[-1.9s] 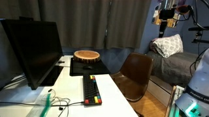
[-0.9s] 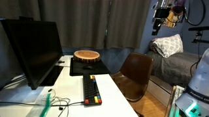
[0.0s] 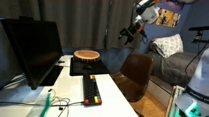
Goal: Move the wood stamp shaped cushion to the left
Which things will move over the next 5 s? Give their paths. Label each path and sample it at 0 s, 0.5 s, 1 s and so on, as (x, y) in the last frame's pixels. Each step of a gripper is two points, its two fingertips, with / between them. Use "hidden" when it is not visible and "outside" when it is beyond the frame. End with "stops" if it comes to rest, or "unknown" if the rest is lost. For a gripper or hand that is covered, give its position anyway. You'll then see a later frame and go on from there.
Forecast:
wood stump shaped cushion: (87, 57) (87, 57) (87, 57) (87, 57) (87, 57) (87, 57) (87, 57) (86, 57) (86, 57) (86, 56) (82, 55)
gripper: (125, 45)/(119, 40) (114, 51)/(109, 46) (112, 51)/(107, 46) (112, 51)/(106, 45) (108, 54)/(102, 48) (103, 57)/(98, 52) (101, 58)/(96, 54) (98, 59)/(95, 56) (97, 58)/(95, 57) (96, 57)/(96, 57) (94, 54)/(93, 53)

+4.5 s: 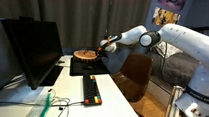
wood stump shaped cushion: (86, 57) (83, 55) (85, 52) (91, 50) (100, 55) (102, 55) (100, 65) (98, 79) (97, 95) (95, 97) (99, 104)
gripper: (96, 58)/(96, 57) (94, 54)/(93, 54) (96, 47)/(95, 47) (105, 46)/(105, 45) (113, 46)/(112, 46) (114, 46)/(114, 45) (112, 50)/(111, 49) (107, 60)/(107, 59) (103, 71)/(103, 71) (102, 74)/(102, 73) (102, 83)/(102, 82)

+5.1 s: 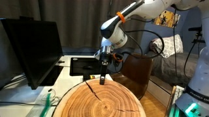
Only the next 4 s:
wood stump shaped cushion: (99, 106) (101, 111) (98, 113) (96, 114) stops
gripper: (102, 84)/(102, 84) (100, 98)/(101, 98) (97, 101)/(98, 100) (99, 91)/(99, 88) (112, 74)/(109, 71) (125, 63)/(121, 62) (127, 60)/(123, 59) (129, 56)/(125, 55) (137, 51)/(133, 51)

